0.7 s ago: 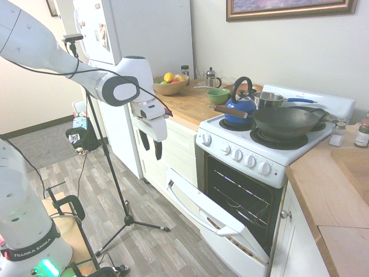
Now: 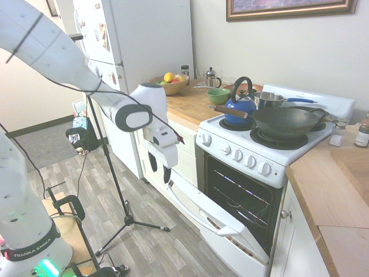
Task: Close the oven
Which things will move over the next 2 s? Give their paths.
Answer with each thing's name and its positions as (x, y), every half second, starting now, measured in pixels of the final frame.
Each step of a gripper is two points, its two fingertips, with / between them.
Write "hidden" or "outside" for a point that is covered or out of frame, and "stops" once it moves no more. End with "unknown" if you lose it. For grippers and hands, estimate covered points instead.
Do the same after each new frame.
gripper: (167, 183)/(157, 173) (173, 203)/(163, 193) (181, 204)/(171, 194) (186, 202)/(176, 192) (196, 200)/(186, 191)

